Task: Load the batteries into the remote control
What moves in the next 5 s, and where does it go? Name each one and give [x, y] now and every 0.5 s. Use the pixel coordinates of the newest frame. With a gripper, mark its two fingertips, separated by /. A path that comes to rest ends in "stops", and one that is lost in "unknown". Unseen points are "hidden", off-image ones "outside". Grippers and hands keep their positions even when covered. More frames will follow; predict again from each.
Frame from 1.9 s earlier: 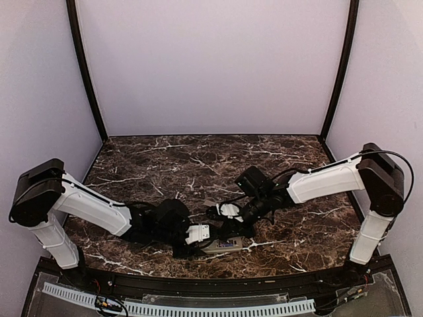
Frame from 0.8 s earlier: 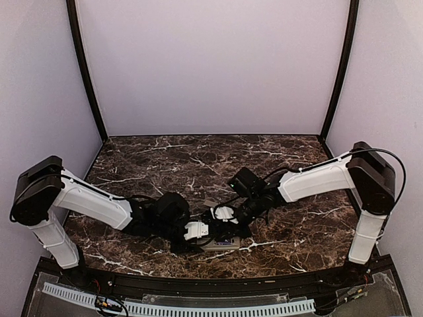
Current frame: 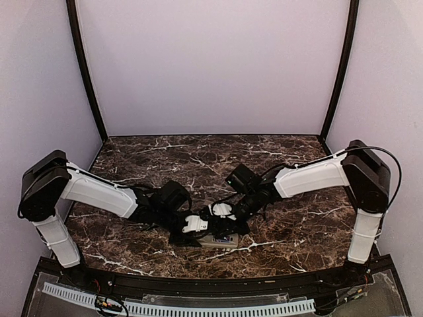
robot's left gripper: [201, 231]/[199, 244] [199, 229]/[197, 243] [197, 227]/[196, 242] [194, 221]/[192, 237] [191, 212]/[188, 230] [187, 213]/[183, 230] [173, 216]/[171, 233] [182, 211]/[190, 223] [188, 230]/[198, 245] [196, 231]/[204, 248] [199, 230]/[205, 246]

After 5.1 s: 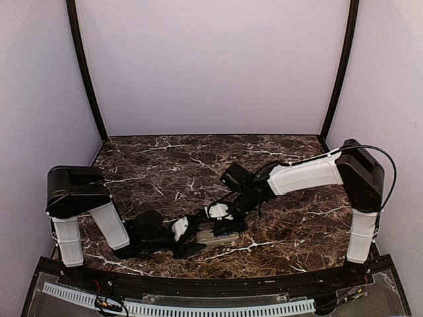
robot's right gripper: [216, 235]/[216, 234] [217, 235]/[216, 233] [218, 237]/[216, 231] [219, 240]/[215, 231] [215, 238]/[211, 226] [213, 214]/[214, 210] [210, 227]/[210, 227] [213, 230]/[213, 230] [216, 231]/[216, 231] [219, 232]/[219, 232] [221, 226]/[221, 226]

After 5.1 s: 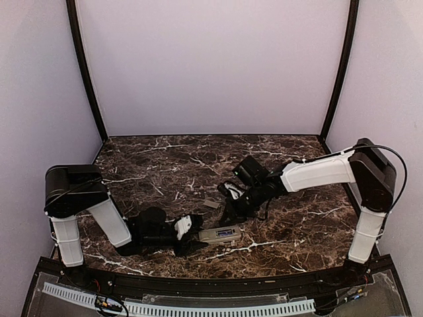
grey battery cover: [211, 204] [211, 204] [211, 204] [211, 204] [211, 205] [210, 205] [211, 206] [222, 222] [226, 231] stops
robot's left gripper: [203, 232]/[207, 244] [203, 231]/[207, 244] [199, 226]/[208, 249] [177, 187]/[194, 208] [157, 180]/[178, 196] [155, 182]/[177, 197] [157, 189]/[180, 204] [168, 210]/[187, 228] [167, 212]/[186, 228] [165, 213]/[184, 229] [166, 216]/[184, 232]
robot's right gripper: [221, 224]/[221, 224] [225, 231]/[225, 231] [212, 205]/[224, 201] [209, 208]/[219, 196] [214, 209]/[221, 200] [217, 210]/[219, 206] [219, 210]/[220, 206] [236, 221]/[236, 217] [234, 232]/[233, 227] stops

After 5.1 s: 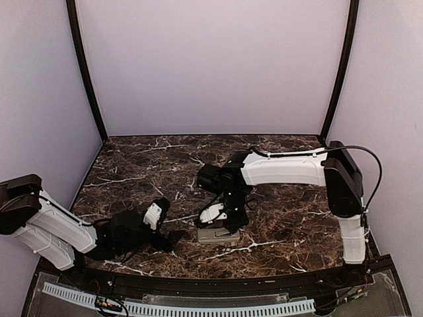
robot's left gripper: [167, 216]/[185, 232] [173, 223]/[186, 237] [179, 228]/[190, 240] [182, 230]/[192, 242] [183, 231]/[193, 243] [183, 230]/[193, 242] [182, 226]/[196, 244] [183, 225]/[197, 244] [183, 225]/[197, 244] [183, 225]/[197, 244] [174, 216]/[190, 235]
robot's right gripper: [233, 232]/[231, 227] [234, 235]/[233, 230] [232, 233]/[231, 228] [233, 233]/[232, 229] [232, 234]/[231, 229] [232, 238]/[230, 225] [221, 224]/[220, 209] [225, 216]/[225, 216] [222, 217]/[222, 217] [226, 234]/[226, 234] [198, 228]/[208, 217]

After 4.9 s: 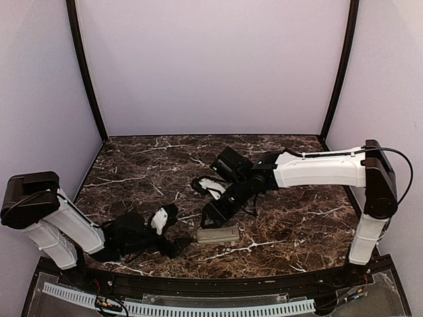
white remote control: [218, 235] [218, 235] [218, 235] [218, 226] [213, 196] [207, 167] [202, 145] [197, 170] [192, 209] [194, 213] [196, 215]
robot's left gripper: [177, 220]/[192, 239] [133, 188]/[151, 196] [127, 198]/[147, 205] [152, 190]/[173, 205] [188, 159]/[201, 184] [209, 138]/[214, 154] [212, 148]/[214, 158] [195, 184]/[206, 188] [185, 219]/[197, 222] [182, 217]/[204, 221] [151, 165]/[173, 160]
robot's right gripper: [203, 227]/[212, 219] [206, 247]/[209, 227] [207, 243]/[208, 233] [206, 219]/[209, 209] [199, 135]/[201, 126] [198, 131]/[195, 121] [198, 133]/[195, 123] [216, 125]/[238, 115] [226, 153]/[251, 143] [226, 154]/[250, 144] [267, 152]/[289, 152]

